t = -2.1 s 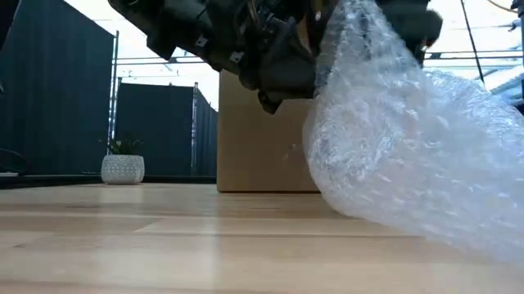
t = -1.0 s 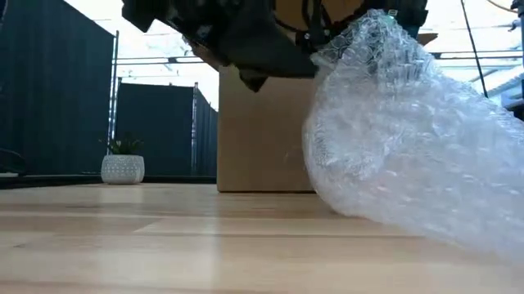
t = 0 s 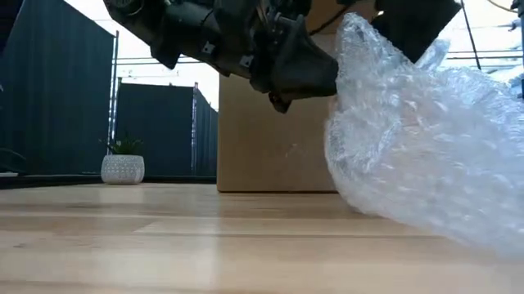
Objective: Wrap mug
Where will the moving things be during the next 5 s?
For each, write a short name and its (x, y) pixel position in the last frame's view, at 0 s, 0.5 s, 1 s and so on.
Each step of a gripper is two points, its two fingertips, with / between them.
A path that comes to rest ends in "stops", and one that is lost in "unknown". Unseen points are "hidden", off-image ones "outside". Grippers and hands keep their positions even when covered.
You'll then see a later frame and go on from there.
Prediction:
orange patterned mug: (395, 145) (395, 145) (396, 145) (402, 145) (407, 145) (409, 146) (411, 147) (413, 147) (416, 148) (426, 157) (439, 161)
clear bubble wrap sheet: (427, 142) (427, 142) (431, 141) (438, 135) (440, 132) (444, 127) (447, 122) (449, 119) (450, 118) (454, 129) (451, 144)
left gripper: (349, 85)/(282, 110) (351, 85)/(283, 112) (354, 85)/(283, 113) (353, 79)/(281, 107) (345, 61)/(275, 87) (357, 66)/(286, 97) (370, 71)/(298, 107) (377, 75)/(305, 114) (377, 75)/(305, 115) (379, 117)/(301, 135) (384, 123)/(300, 137)
right gripper: (407, 68)/(416, 64) (408, 66)/(418, 65) (428, 93)/(440, 93) (412, 171)/(426, 173) (414, 160)/(428, 162) (422, 114)/(437, 116) (429, 68)/(445, 70) (434, 41)/(450, 42) outside (404, 82)/(427, 69) (422, 104)/(445, 97)

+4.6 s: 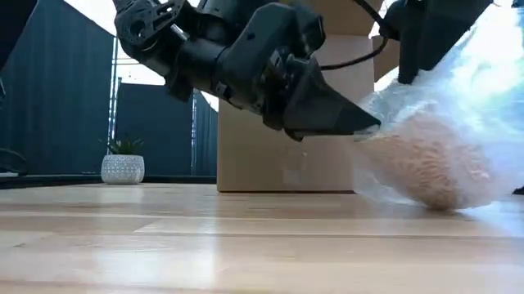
orange patterned mug: (428, 159) (442, 161) (452, 160) (447, 160) (431, 156) (436, 154) (462, 112) (419, 134) (401, 145) stops
clear bubble wrap sheet: (455, 131) (450, 148) (446, 152) (441, 158) (434, 154) (424, 147) (435, 112) (415, 132) (396, 143) stops
left gripper: (380, 125)/(300, 139) (385, 123)/(300, 137) (386, 122)/(300, 136) (385, 119)/(302, 134) (384, 118)/(302, 134) (376, 96)/(297, 120) (355, 58)/(282, 92) (356, 119)/(281, 129) (335, 147)/(292, 144) (333, 55)/(273, 83) (406, 34)/(314, 74)
right gripper: (404, 82)/(427, 69) (426, 110)/(450, 104) (444, 104)/(462, 106) (449, 136)/(458, 137) (455, 152)/(463, 152) (465, 134)/(473, 133) (444, 68)/(459, 66) (407, 92)/(420, 92) (384, 101)/(401, 99) (382, 79)/(397, 74) outside

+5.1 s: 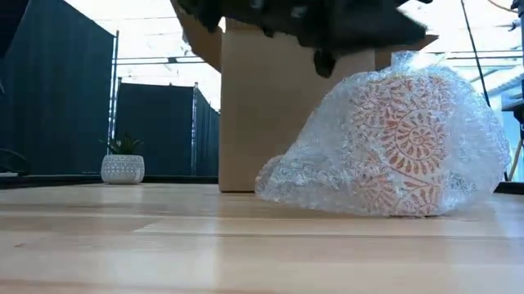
orange patterned mug: (400, 145) (378, 140) (381, 139) (389, 140) (400, 144) (409, 145) (407, 145) (402, 145) (400, 144) (400, 141) (401, 138)
clear bubble wrap sheet: (393, 144) (375, 142) (377, 141) (378, 143) (379, 145) (377, 145) (376, 145) (374, 145) (374, 145) (379, 145) (385, 145)
left gripper: (424, 34)/(325, 75) (364, 110)/(326, 118) (365, 109)/(327, 119) (359, 100)/(318, 107) (337, 78)/(285, 71) (324, 100)/(311, 97) (324, 108)/(316, 106) (329, 101)/(310, 100) (346, 78)/(283, 78) (346, 86)/(283, 85) (346, 93)/(283, 91)
right gripper: outside (389, 16)/(395, 14) (389, 70)/(401, 68) (386, 90)/(401, 88) (403, 100)/(418, 99) (405, 127)/(422, 127) (396, 134)/(413, 134) (392, 134)/(409, 134) (393, 124)/(410, 124) (393, 109)/(411, 109) (393, 94)/(413, 93)

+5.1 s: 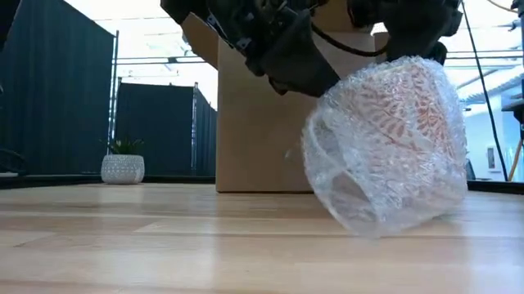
orange patterned mug: (401, 137) (413, 140) (424, 142) (424, 142) (424, 142) (425, 142) (426, 142) (429, 143) (431, 143) (429, 142) (426, 139)
clear bubble wrap sheet: (386, 145) (401, 144) (416, 142) (415, 142) (415, 142) (413, 142) (412, 141) (414, 142) (416, 142) (414, 142) (408, 141)
left gripper: (346, 95)/(282, 92) (370, 84)/(295, 87) (395, 73)/(308, 82) (386, 91)/(359, 97) (386, 91)/(373, 96) (386, 90)/(373, 95) (393, 78)/(359, 86) (405, 60)/(334, 79) (394, 87)/(368, 100) (392, 90)/(378, 98) (389, 91)/(375, 99)
right gripper: (393, 91)/(413, 90) (399, 94)/(418, 92) (405, 96)/(423, 95) (420, 98)/(438, 96) (438, 102)/(456, 100) (435, 105)/(453, 104) (433, 108)/(451, 106) (435, 105)/(453, 104) (437, 100)/(455, 98) (438, 96)/(456, 95) (438, 94)/(456, 92)

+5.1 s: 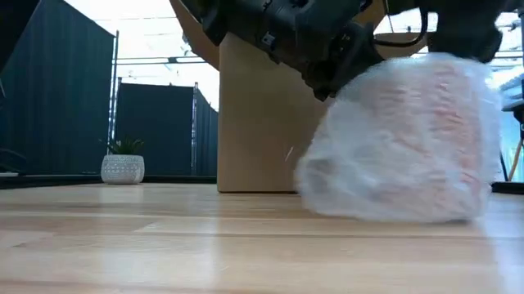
orange patterned mug: (426, 139) (426, 139) (442, 138) (480, 74) hidden hidden hidden hidden hidden hidden hidden
clear bubble wrap sheet: (407, 141) (402, 140) (422, 139) (462, 81) hidden hidden hidden hidden hidden hidden hidden
left gripper: (388, 91)/(374, 100) (383, 91)/(367, 100) (386, 80)/(345, 92) (391, 67)/(303, 79) (390, 77)/(299, 81) (383, 89)/(296, 86) (375, 103)/(292, 91) (368, 114)/(289, 96) (366, 115)/(288, 96) (349, 106)/(278, 85) (327, 88)/(265, 68)
right gripper: (438, 93)/(456, 91) (426, 106)/(444, 106) (437, 112)/(455, 112) (476, 41)/(495, 41) outside outside outside outside outside outside outside

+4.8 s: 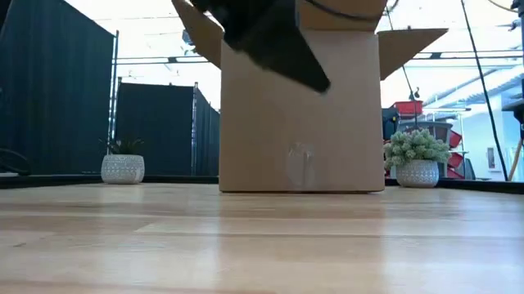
brown cardboard box: (302, 100) (301, 100) (300, 100) (298, 99) (292, 99) (287, 99) stops
left gripper: (327, 88)/(265, 68) outside outside outside (105, 53)/(112, 49) (127, 61)/(106, 84) (131, 57)/(110, 90) (126, 62)/(103, 100) stops
right gripper: outside outside (426, 24)/(434, 38) (429, 40)/(446, 60) (410, 69)/(441, 102) (404, 73)/(432, 108) (410, 63)/(430, 101) (413, 62)/(433, 102) (413, 69)/(435, 105) stops

